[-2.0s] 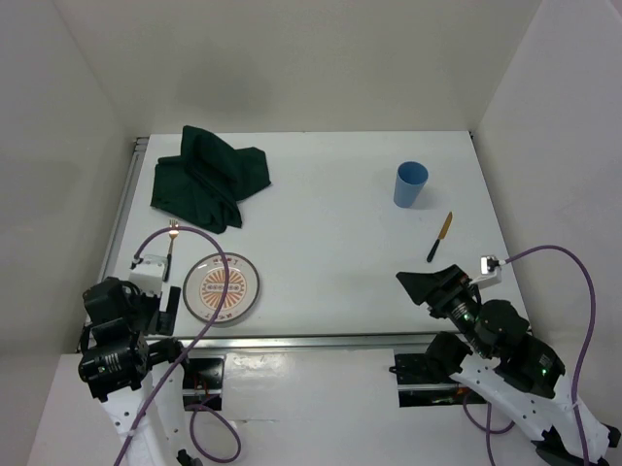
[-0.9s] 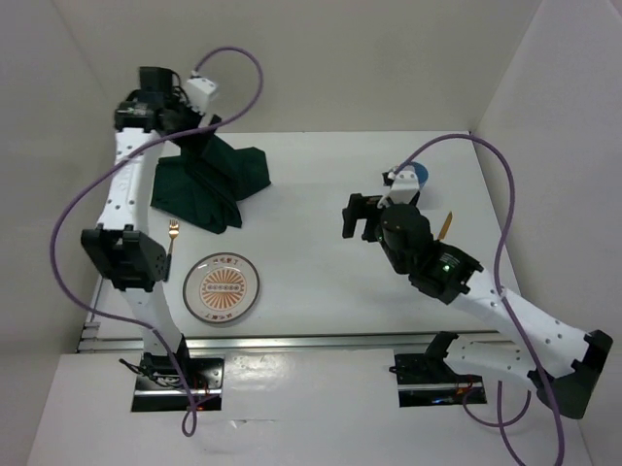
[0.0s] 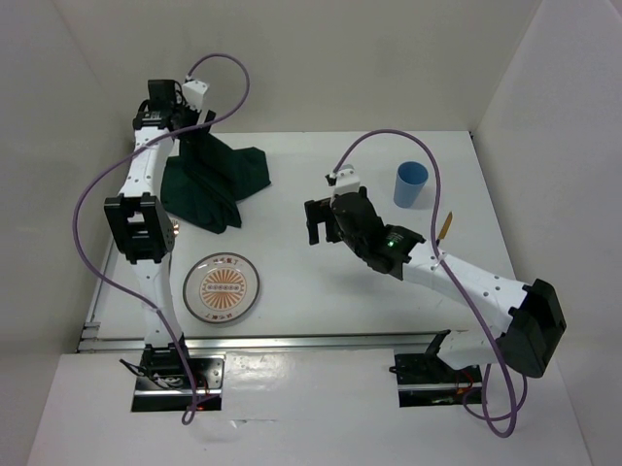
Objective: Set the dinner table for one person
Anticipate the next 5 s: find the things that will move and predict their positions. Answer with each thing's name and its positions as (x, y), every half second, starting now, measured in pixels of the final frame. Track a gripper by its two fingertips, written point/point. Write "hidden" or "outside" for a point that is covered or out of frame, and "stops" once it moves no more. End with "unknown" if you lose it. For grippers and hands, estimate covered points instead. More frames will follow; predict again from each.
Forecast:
dark green cloth placemat: (207, 180) (210, 179) (245, 175) (296, 276) (288, 259) (287, 251) (287, 250) (285, 248) (271, 229) (277, 235) (275, 264)
robot's left gripper: (179, 126)/(206, 138) (201, 140)/(201, 140) (246, 134)/(246, 134) (235, 237)/(235, 237) (234, 204)/(234, 204) (239, 195)/(239, 195) (236, 194)/(236, 194) (235, 194)/(235, 194) (229, 174)/(229, 174) (221, 179)/(221, 179) (238, 203)/(238, 203)
robot's right gripper: (309, 223)/(341, 213) (308, 225)/(340, 215) (323, 217)/(355, 220) (338, 233)/(369, 240) (306, 317)/(326, 290) (285, 342)/(303, 312) (285, 338)/(303, 316) (299, 328)/(299, 328) (328, 254)/(328, 254) (358, 226)/(358, 226) (334, 254)/(334, 254)

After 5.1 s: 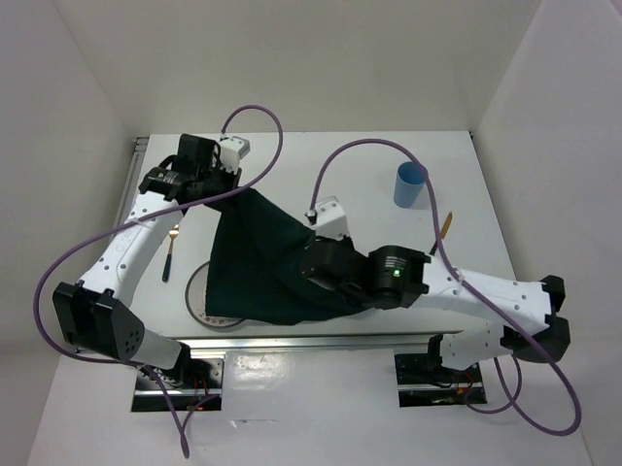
dark green cloth placemat: (275, 269) (281, 257) (296, 239) (303, 231) (303, 231) (303, 231) (307, 232) (330, 239) (316, 235) stops
plate with orange sunburst: (224, 292) (224, 292) (224, 292) (224, 292) (224, 292) (224, 292) (217, 293) (181, 296) stops
robot's left gripper: (237, 203)/(237, 203) (236, 202)/(236, 202) (243, 189)/(243, 189) (227, 181)/(254, 187) (212, 230)/(238, 240) (182, 266)/(203, 276) (188, 276)/(197, 280) (177, 268)/(177, 268) (178, 246)/(186, 250) (223, 247)/(232, 255) (227, 261)/(239, 267)
robot's right gripper: (325, 255)/(325, 255) (331, 211)/(331, 211) (360, 181)/(363, 181) (349, 168)/(372, 168) (366, 254)/(389, 258) (369, 262)/(389, 269) (379, 261)/(379, 261) (401, 261)/(401, 261) (383, 276)/(383, 276) (383, 265)/(396, 271) (392, 265)/(404, 270)

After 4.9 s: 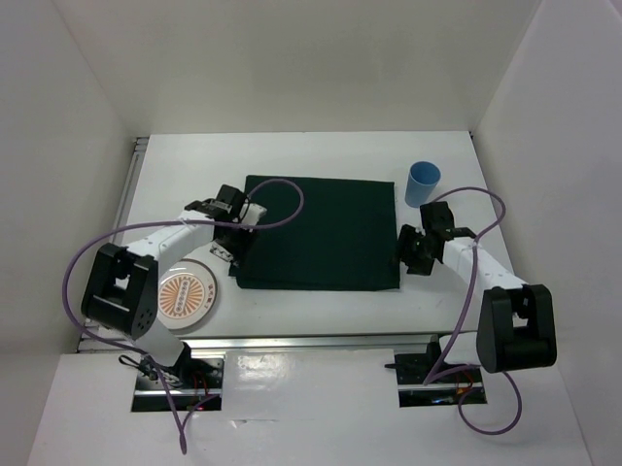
robot's left gripper: (229, 260)/(241, 266) (230, 269)/(242, 272) (229, 271)/(238, 272) (234, 273)/(238, 273) (237, 273)/(237, 273) (234, 270)/(234, 270) (234, 255)/(234, 255) (238, 262)/(238, 262) (239, 280)/(239, 280) (219, 266)/(238, 276) (239, 257)/(256, 269)
robot's right gripper: (390, 264)/(407, 271) (388, 271)/(399, 276) (387, 271)/(397, 276) (385, 275)/(398, 282) (385, 281)/(399, 290) (392, 286)/(392, 286) (391, 273)/(391, 273) (389, 273)/(389, 273) (392, 271)/(397, 275) (394, 252)/(394, 252) (383, 275)/(383, 275)

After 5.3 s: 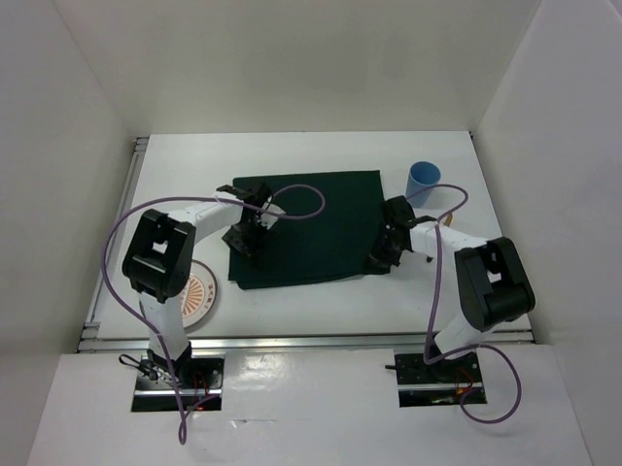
plate with orange sunburst: (179, 294) (179, 294) (179, 294) (179, 294) (179, 294) (179, 294) (186, 288) (218, 249) (283, 226) (311, 233) (315, 231)
robot's left gripper: (236, 252)/(252, 264) (236, 243)/(252, 255) (232, 244)/(251, 256) (178, 216)/(206, 227) (113, 271)/(144, 271) (106, 280)/(137, 277) (109, 279)/(140, 276) (97, 244)/(130, 242) (108, 253)/(138, 249) stops
robot's right gripper: (371, 265)/(371, 265) (366, 259)/(366, 259) (381, 268)/(381, 268) (352, 239)/(360, 240) (262, 290)/(272, 289) (213, 292)/(225, 294) (211, 298)/(211, 298) (241, 255)/(241, 255) (326, 244)/(326, 244) (332, 250)/(332, 250) (333, 244)/(341, 253)

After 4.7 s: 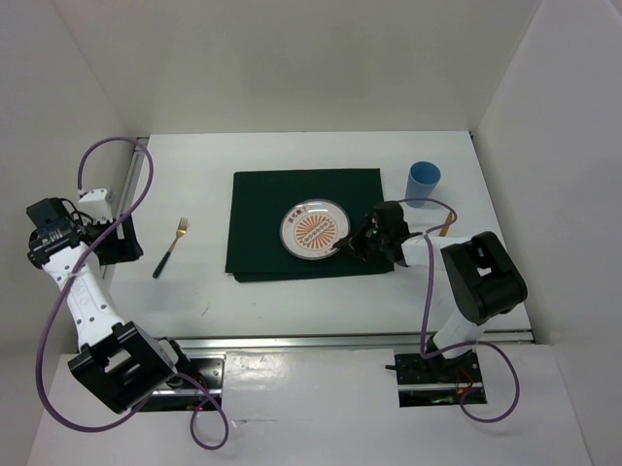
gold fork with dark handle: (170, 248) (170, 248) (170, 248) (170, 248) (170, 248) (171, 245) (185, 230) (220, 199) (253, 224) (259, 229) (259, 229)
robot's left gripper: (111, 254)/(141, 251) (112, 256)/(142, 252) (147, 250)/(174, 259) (141, 246)/(166, 258) (151, 251)/(173, 261) (164, 258)/(164, 258) (180, 239)/(180, 239) (240, 209)/(240, 209) (258, 237)/(258, 237) (258, 239)/(258, 239) (246, 240)/(273, 240)
robot's right gripper: (335, 245)/(335, 245) (335, 243)/(345, 253) (352, 218)/(364, 227) (345, 232)/(359, 238) (346, 231)/(361, 236) (350, 229)/(365, 235) (354, 230)/(369, 236) (365, 237)/(381, 244) (374, 244)/(390, 252) (374, 247)/(390, 254) (376, 248)/(397, 259)

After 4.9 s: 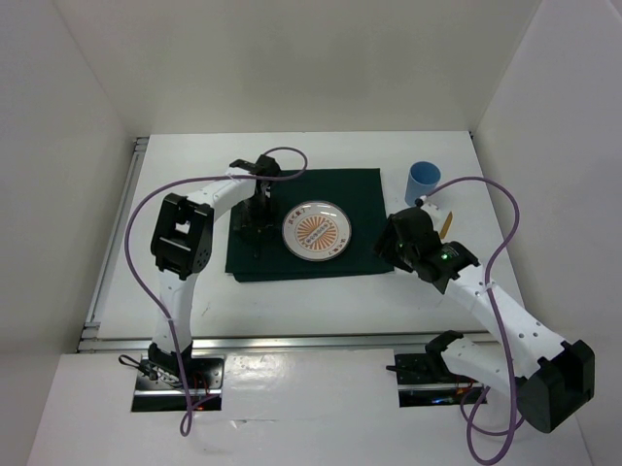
gold knife with dark handle: (439, 237) (439, 237) (439, 237) (439, 237) (444, 239) (442, 174) (384, 213) (363, 229) stops
robot's left gripper: (246, 240)/(271, 240) (245, 229)/(272, 227) (226, 220)/(252, 213) (223, 221)/(249, 214) (221, 217)/(247, 211) (214, 212)/(241, 207) (197, 213)/(225, 207) (198, 215)/(225, 209) (198, 214)/(225, 208) (199, 215)/(226, 209) (192, 217)/(220, 215)
robot's right gripper: (373, 247)/(392, 256) (418, 246)/(441, 260) (432, 248)/(450, 259) (430, 241)/(442, 248) (439, 250)/(439, 250) (449, 194)/(451, 194) (364, 228)/(366, 228) (363, 240)/(365, 240) (359, 238)/(368, 239) (365, 200)/(383, 201) (440, 158)/(458, 165)

